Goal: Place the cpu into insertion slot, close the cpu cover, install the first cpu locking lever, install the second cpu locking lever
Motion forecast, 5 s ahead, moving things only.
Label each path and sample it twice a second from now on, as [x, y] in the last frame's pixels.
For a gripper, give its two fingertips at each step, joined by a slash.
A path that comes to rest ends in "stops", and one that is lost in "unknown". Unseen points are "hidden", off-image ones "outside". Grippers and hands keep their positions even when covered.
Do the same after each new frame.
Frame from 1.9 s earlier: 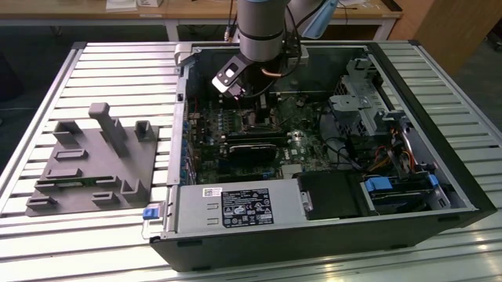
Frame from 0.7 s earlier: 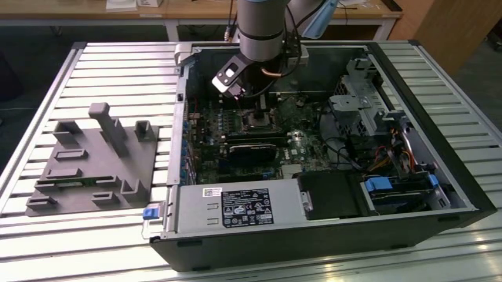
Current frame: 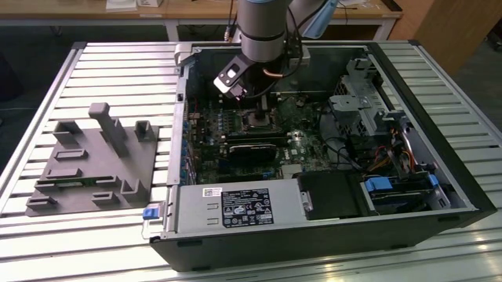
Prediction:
gripper: [261, 122]/[261, 122] [260, 123]/[260, 122] [260, 123]/[260, 123] [260, 124]/[260, 123] [260, 123]/[260, 122] [261, 119]/[261, 119] [261, 115]/[261, 115] [262, 111]/[262, 111] stops

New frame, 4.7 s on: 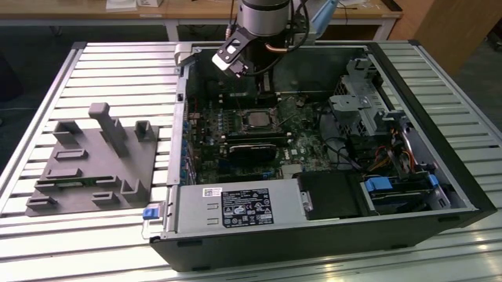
gripper: [262, 108]/[262, 108] [262, 107]/[262, 107] [262, 107]/[262, 107] [266, 107]/[266, 107] [270, 107]/[270, 106] [273, 106]/[273, 106] [276, 106]/[276, 106] [278, 106]/[278, 106] [281, 106]/[281, 106] [286, 106]/[286, 105] [292, 105]/[292, 105]

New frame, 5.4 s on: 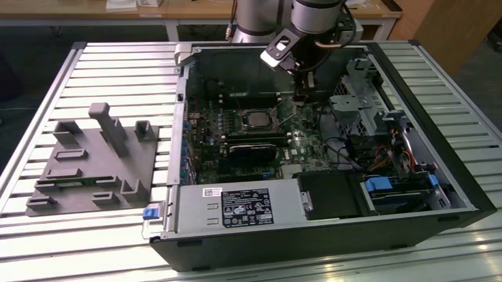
metal CPU socket cover: [285, 108] [285, 108] [285, 108] [285, 108] [285, 108] [285, 108] [285, 108] [285, 107] [282, 107] [278, 108] [273, 108]
gripper: [296, 105]/[296, 105] [301, 105]/[301, 105] [302, 105]/[302, 105] [303, 106]/[303, 106] [302, 110]/[302, 110] [302, 111]/[302, 111] [301, 111]/[301, 111] [298, 111]/[298, 111] [294, 112]/[294, 111] [290, 112]/[290, 112] [286, 112]/[286, 112]

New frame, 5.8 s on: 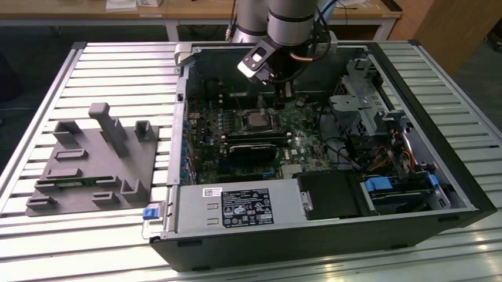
metal CPU socket cover: [266, 110] [260, 116] stops
gripper: [279, 113]/[279, 112] [275, 113]/[275, 113] [272, 113]/[272, 113] [269, 114]/[269, 114] [265, 115]/[265, 115] [262, 117]/[262, 116] stops

